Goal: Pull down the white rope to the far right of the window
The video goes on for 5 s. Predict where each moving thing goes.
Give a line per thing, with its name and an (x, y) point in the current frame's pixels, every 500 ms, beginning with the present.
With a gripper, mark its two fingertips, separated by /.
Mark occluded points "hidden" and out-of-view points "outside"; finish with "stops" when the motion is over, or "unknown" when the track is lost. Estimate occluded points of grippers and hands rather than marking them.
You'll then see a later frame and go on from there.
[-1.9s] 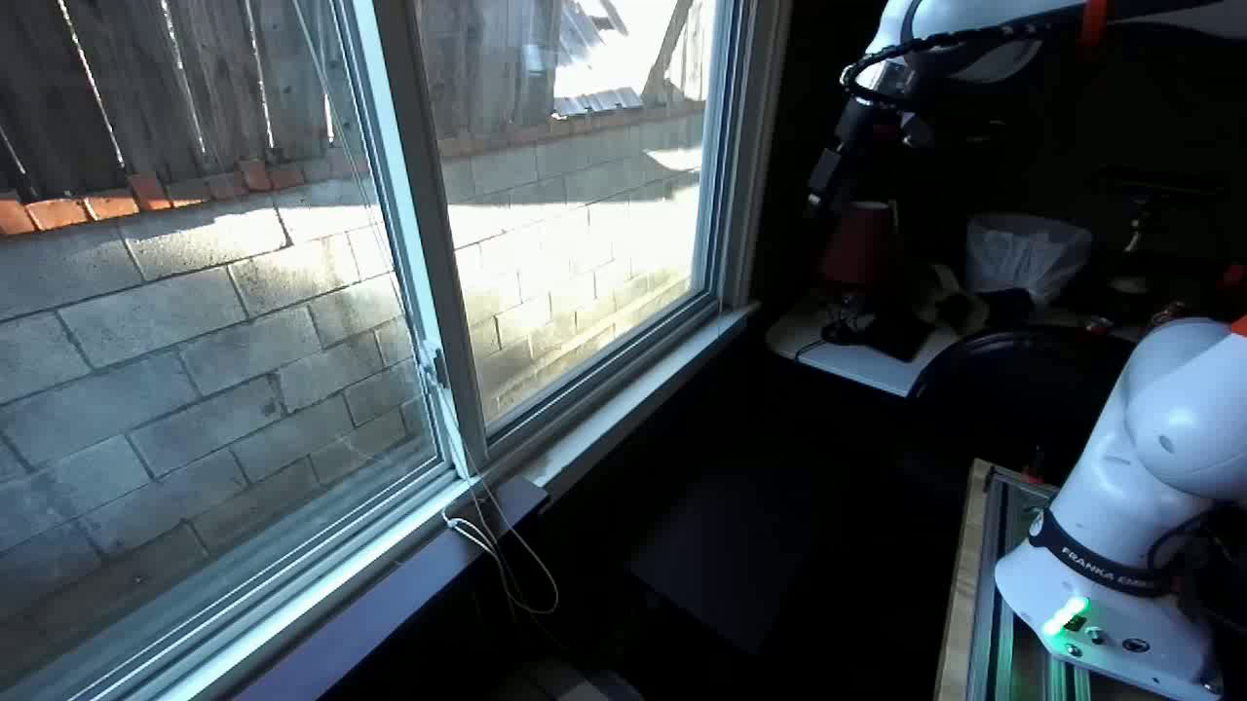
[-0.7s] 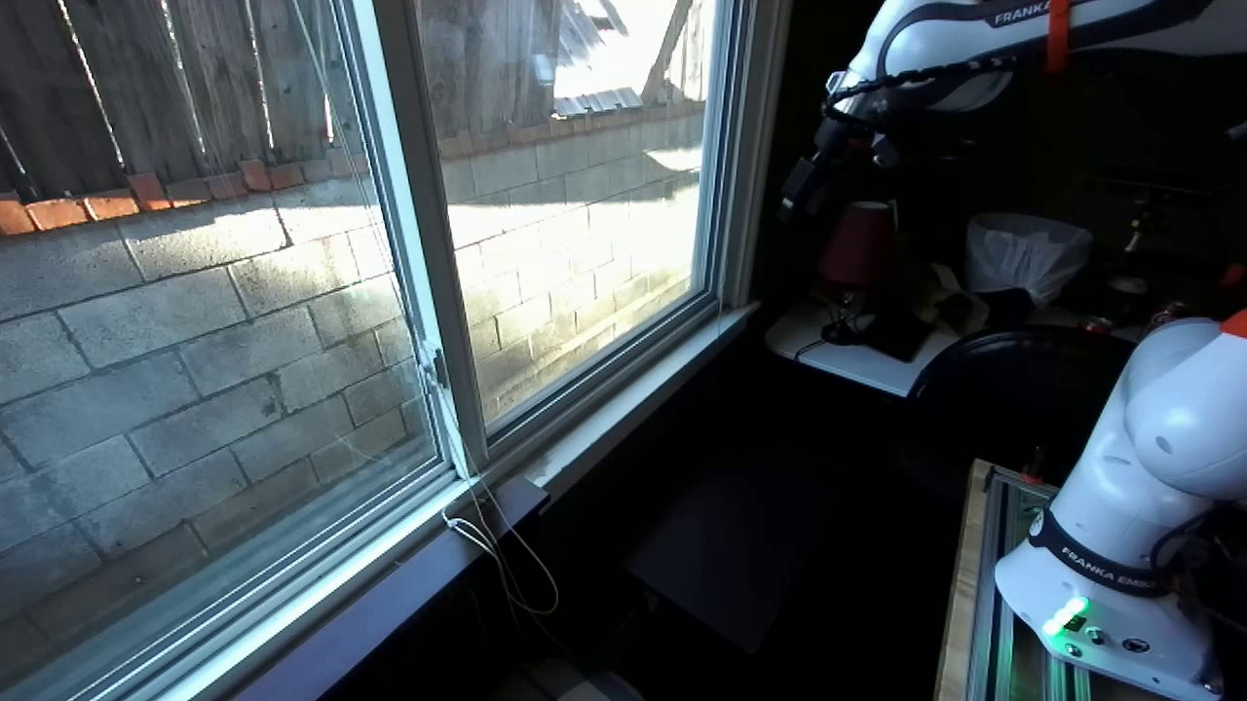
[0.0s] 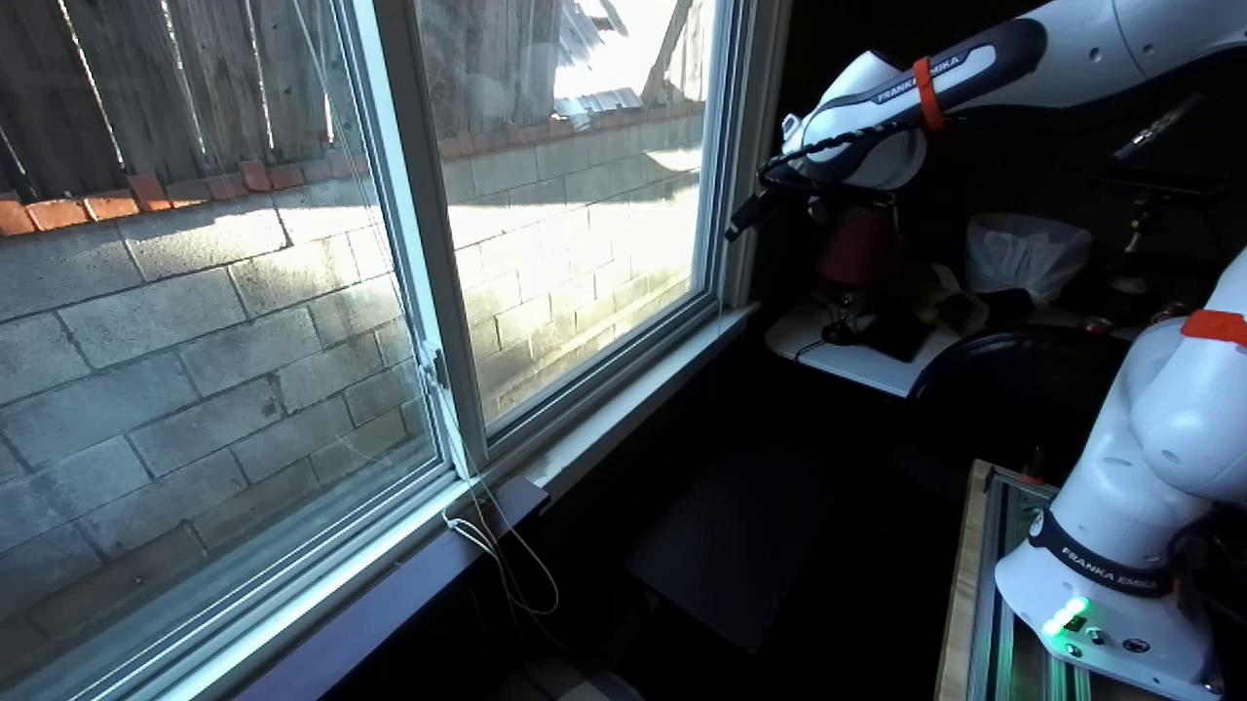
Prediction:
white pull cord: (727, 171) (727, 171) (727, 171) (727, 171) (727, 172) (712, 175) (684, 185) (678, 194) (667, 199) (661, 195) (671, 189)
gripper: (752, 227)/(728, 240) (744, 219)/(721, 230) (732, 211)/(714, 219) (721, 215)/(716, 217) (725, 219)/(725, 219) (704, 242)/(703, 242) (653, 249)/(652, 249) (640, 264)/(640, 263) (638, 286)/(638, 286) (623, 190)/(623, 189) (637, 67)/(637, 66)

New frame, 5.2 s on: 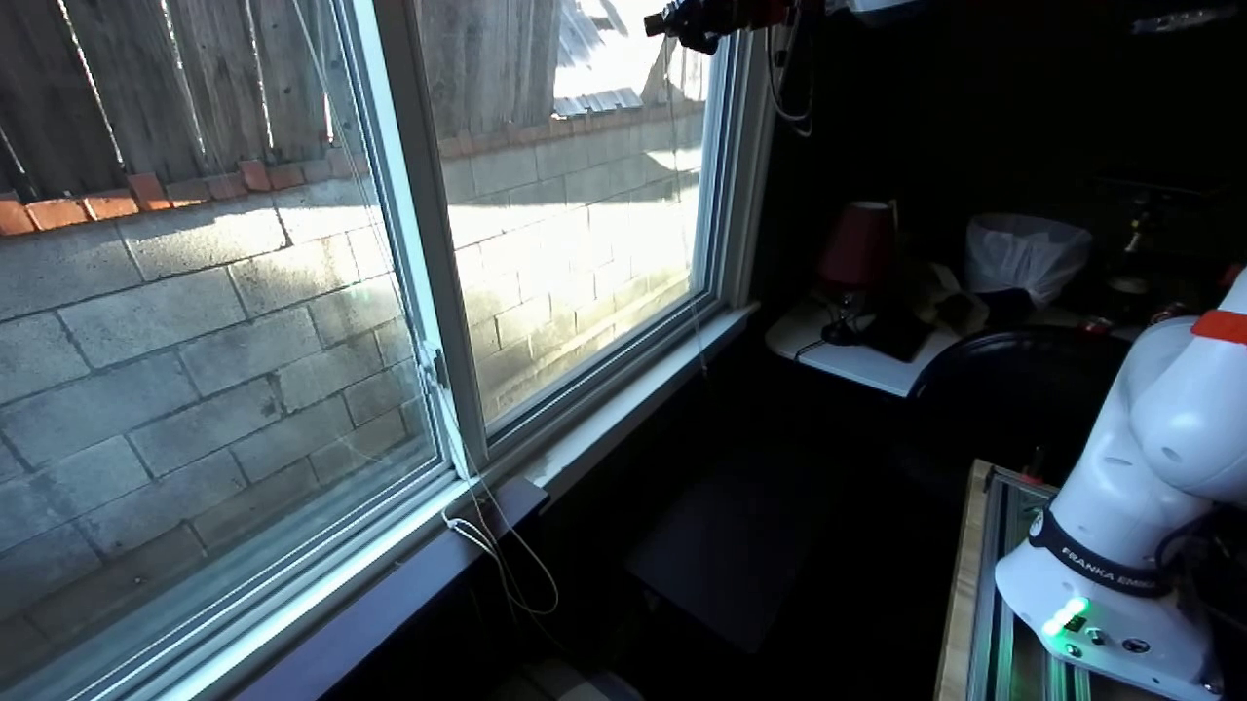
white pull cord: (676, 187) (687, 183) (703, 179) (711, 181) (735, 187) stops
white slatted window blinds: hidden hidden (594, 191) (627, 210) stops
gripper: (644, 33)/(644, 32) outside (670, 88)/(660, 65) (712, 182)/(685, 163) (754, 223)/(721, 216) (770, 221)/(739, 221) (754, 156)/(727, 161) (755, 120)/(728, 129) (739, 127)/(724, 134) (726, 138)/(725, 138) (734, 142)/(733, 142)

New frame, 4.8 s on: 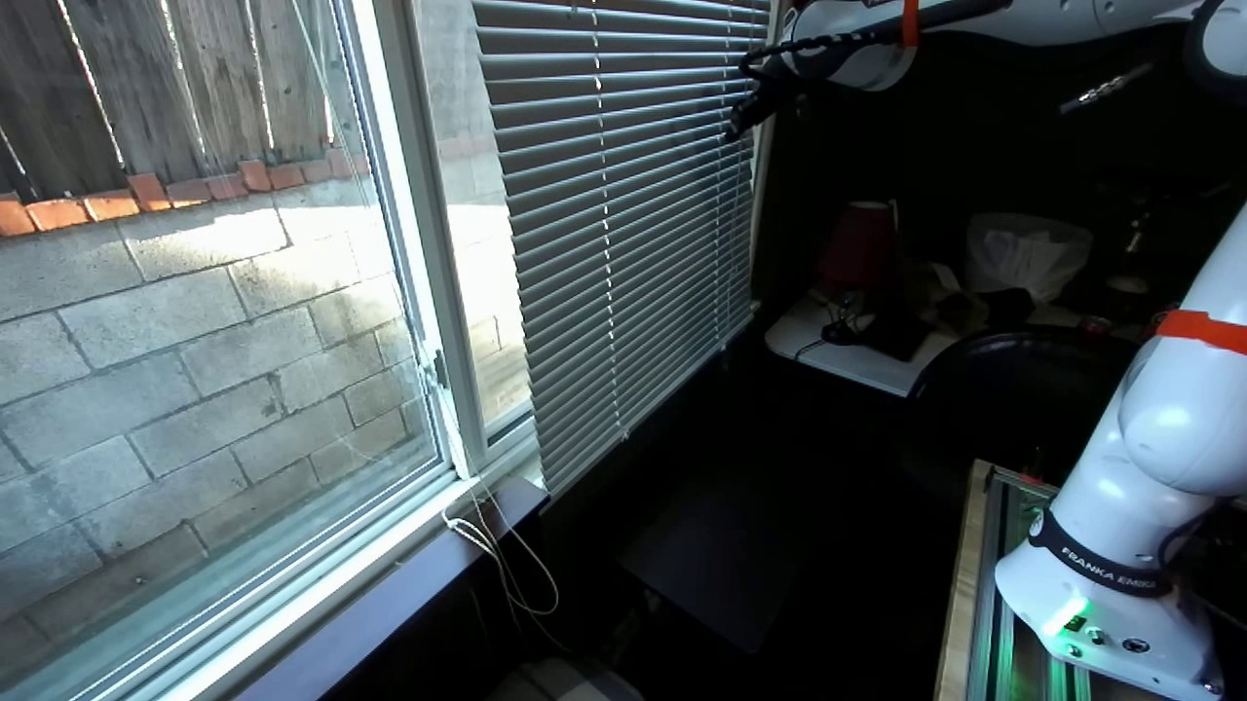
white pull cord: (733, 183) (744, 185) (744, 187) (743, 189) (742, 191) (743, 192) (751, 187) (763, 187) (757, 185) (752, 184) (746, 182)
white slatted window blinds: (622, 206) (618, 205) (614, 202) (610, 199) (606, 197) stops
gripper: (729, 139)/(729, 139) (743, 159)/(742, 159) (765, 211)/(765, 211) (750, 202)/(750, 202) (735, 176)/(734, 176) (734, 161)/(733, 161) (747, 155)/(747, 155) (768, 149)/(767, 149) (786, 165)/(785, 165) (765, 162)/(764, 162) (741, 141)/(737, 141)

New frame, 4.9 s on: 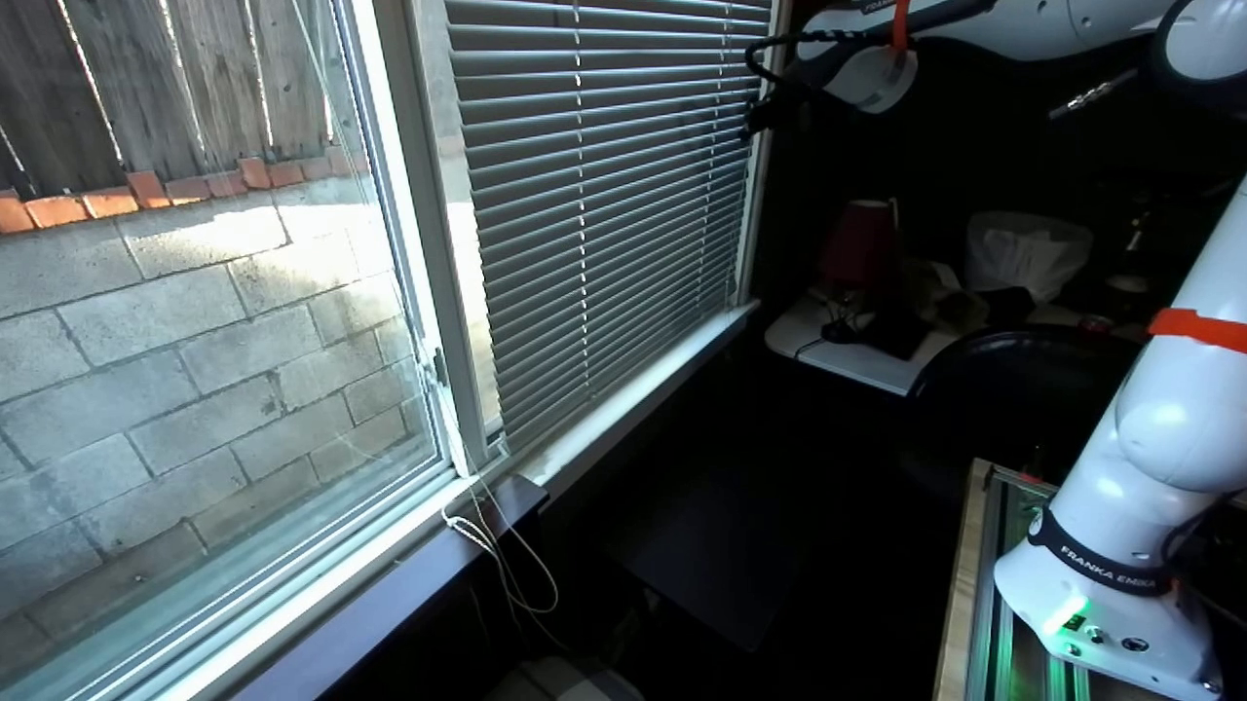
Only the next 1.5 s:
gripper: (742, 140)/(742, 140) (752, 178)/(735, 176) (793, 214)/(774, 208) (814, 146)/(806, 152)

